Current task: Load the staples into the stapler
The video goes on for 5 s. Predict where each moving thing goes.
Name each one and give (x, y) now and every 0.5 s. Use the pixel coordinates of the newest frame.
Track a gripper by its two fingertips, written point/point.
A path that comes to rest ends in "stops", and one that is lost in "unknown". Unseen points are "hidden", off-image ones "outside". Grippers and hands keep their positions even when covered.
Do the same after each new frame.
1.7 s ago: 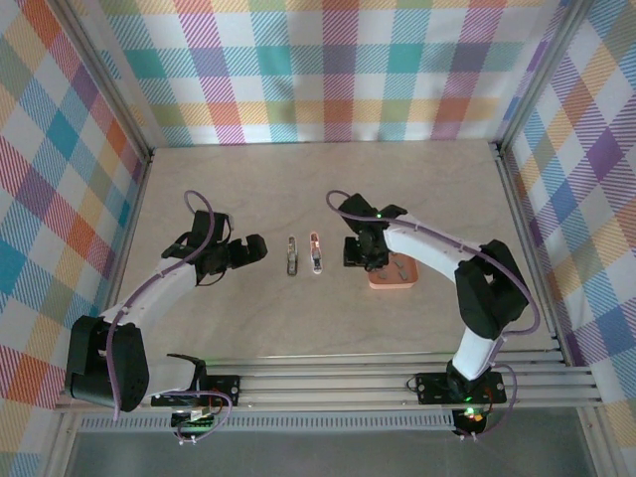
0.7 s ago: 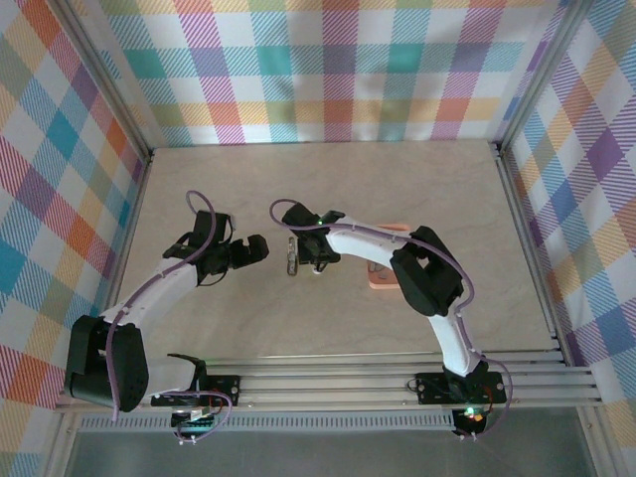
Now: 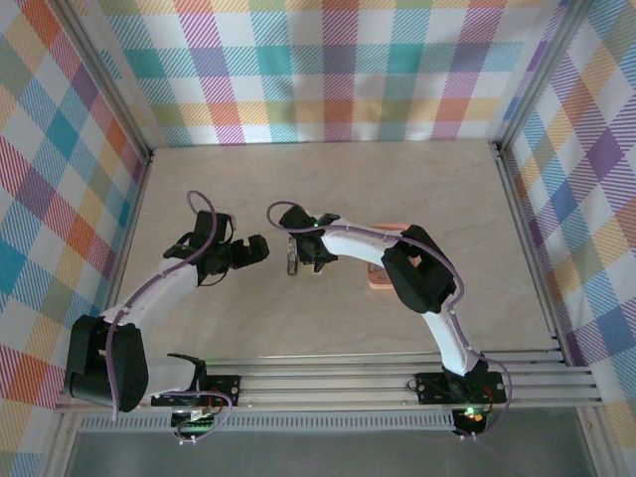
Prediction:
robot's left gripper: (232, 260)/(263, 250) (233, 260)/(264, 250) (236, 260)/(267, 252) (250, 256)/(279, 250) (266, 249)/(292, 242) (281, 238)/(307, 233) (287, 234)/(311, 229) (279, 238)/(304, 233) (274, 237)/(300, 231) stops
robot's right gripper: (314, 254)/(322, 253) (313, 252)/(326, 252) (312, 245)/(329, 244) (321, 246)/(338, 246) (351, 243)/(368, 245) (390, 252)/(406, 257) (384, 254)/(396, 253) (385, 255)/(395, 252) (393, 260)/(402, 257) stops

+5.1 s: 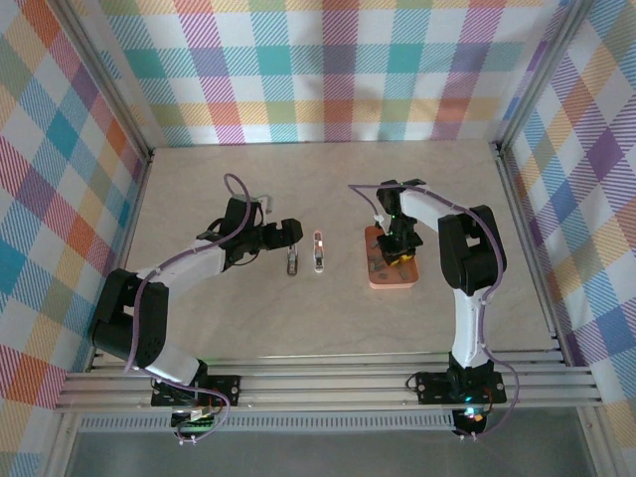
robot's left gripper: (273, 237)/(299, 231) (271, 240)/(297, 235) (266, 242)/(293, 237) (266, 243)/(292, 239) (263, 245)/(289, 241) (260, 242)/(286, 239) (257, 243)/(284, 240) (257, 244)/(284, 241) (254, 249)/(282, 245) (250, 249)/(277, 244) (246, 250)/(274, 244)
robot's right gripper: (393, 264)/(401, 261) (395, 262)/(400, 261) (396, 254)/(401, 253) (398, 250)/(403, 250) (396, 250)/(401, 250) (386, 249)/(391, 249) (373, 254)/(378, 253) (359, 258)/(364, 258) (340, 260)/(345, 260) (323, 254)/(327, 254) (318, 254)/(322, 254)

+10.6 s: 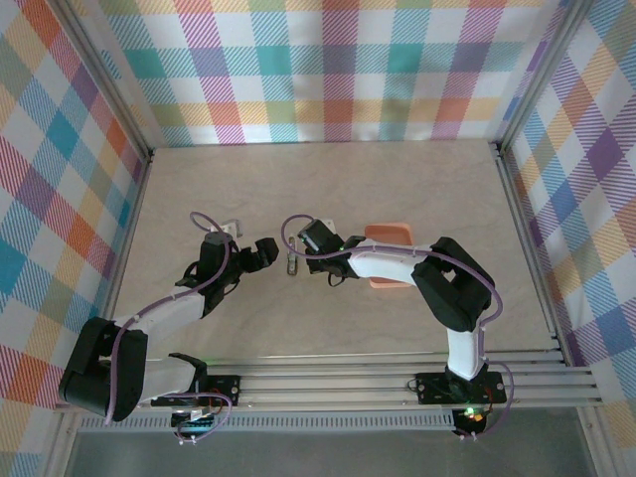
robot's right gripper: (318, 256)/(321, 255) (317, 257)/(321, 256) (317, 258)/(320, 257) (317, 260)/(320, 259) (316, 260)/(321, 259) (315, 261)/(324, 258) (320, 247)/(329, 246) (320, 258)/(327, 257) (320, 258)/(326, 257) (336, 236)/(345, 237) (385, 246)/(395, 248)

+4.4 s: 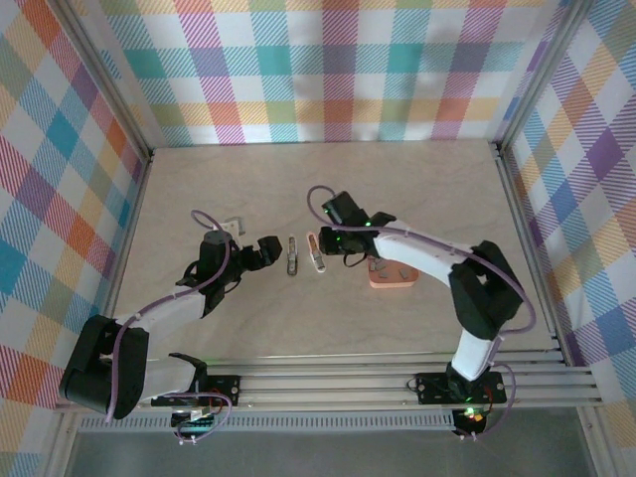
robot's left gripper: (249, 248)/(276, 241) (253, 245)/(279, 239) (253, 246)/(279, 241) (254, 247)/(280, 242) (254, 247)/(280, 242) (254, 248)/(280, 243) (254, 248)/(280, 243) (254, 248)/(280, 243) (255, 249)/(281, 243) (261, 247)/(286, 242) (271, 261)/(291, 255)
robot's right gripper: (325, 242)/(334, 242) (384, 248)/(393, 251) (388, 244)/(397, 244) (390, 242)/(399, 242) (390, 244)/(398, 244) (391, 247)/(398, 246) (391, 247)/(398, 246) (391, 246)/(396, 246) (391, 243)/(396, 243) (389, 237)/(393, 237) (370, 244)/(375, 244)

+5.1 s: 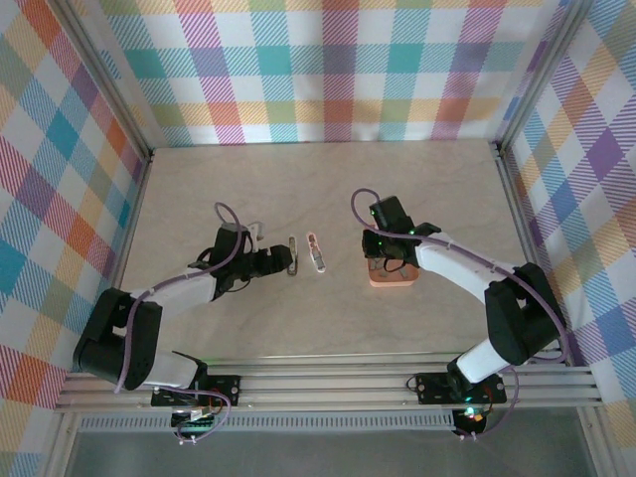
robot's left gripper: (271, 262)/(291, 257) (279, 267)/(294, 261) (284, 269)/(298, 264) (287, 270)/(300, 265) (290, 270)/(302, 265) (291, 270)/(303, 266) (292, 269)/(305, 265) (280, 261)/(296, 255) (243, 265)/(263, 255) (233, 267)/(255, 258) (231, 270)/(254, 261)
robot's right gripper: (368, 243)/(373, 243) (363, 241)/(368, 241) (363, 242)/(367, 241) (362, 242)/(367, 242) (359, 243)/(364, 243) (356, 242)/(361, 242) (349, 244)/(354, 243) (327, 251)/(332, 251) (297, 253)/(301, 252) (290, 254)/(294, 253) (290, 256)/(294, 256)

